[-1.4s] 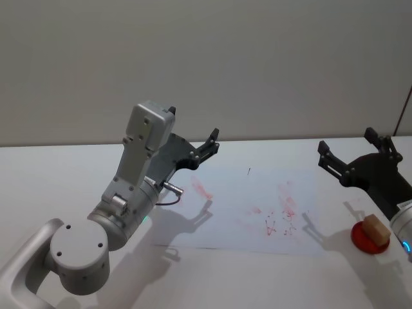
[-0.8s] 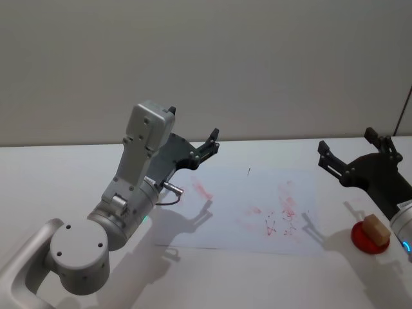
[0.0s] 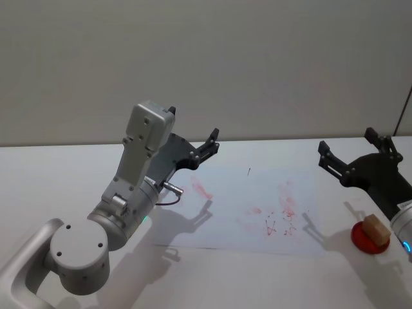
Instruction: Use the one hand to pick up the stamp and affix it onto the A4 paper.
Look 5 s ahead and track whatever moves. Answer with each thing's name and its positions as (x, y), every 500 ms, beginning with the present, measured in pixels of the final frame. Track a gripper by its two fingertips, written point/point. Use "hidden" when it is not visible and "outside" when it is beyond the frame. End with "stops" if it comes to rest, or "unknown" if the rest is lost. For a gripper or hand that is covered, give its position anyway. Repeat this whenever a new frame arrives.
wooden block stamp: (376, 230) (376, 230) (376, 230) (376, 230) (376, 230) (376, 230) (367, 227) (352, 222) (337, 218) (310, 220) (290, 226)
robot's right gripper: (322, 148)/(365, 134) (348, 167)/(393, 155) (369, 205)/outside (367, 234)/(408, 217) (366, 244)/(402, 228) (373, 243)/(393, 234) (380, 242)/(388, 238) (378, 241)/(386, 237) (355, 231)/(363, 226) (312, 231)/(319, 225) (294, 237)/(301, 232)

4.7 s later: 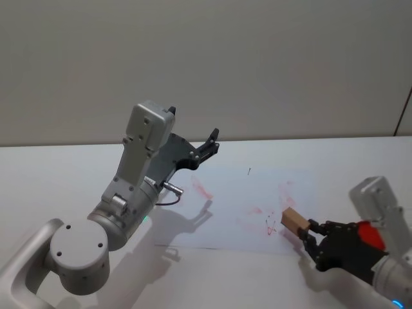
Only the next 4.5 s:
wooden block stamp: (295, 223) (286, 228) (288, 209) (290, 190) (316, 183) (378, 192) (397, 207) (388, 214) (379, 220) (369, 230)
robot's right gripper: (302, 234)/(309, 228) (292, 239)/(298, 233) (290, 242)/(297, 237) (287, 223)/(294, 218) (315, 181)/(323, 177) (381, 206)/(390, 202) (401, 221)/(410, 217) (393, 228)/(401, 224) (384, 233)/(392, 229) (373, 235)/(383, 230)

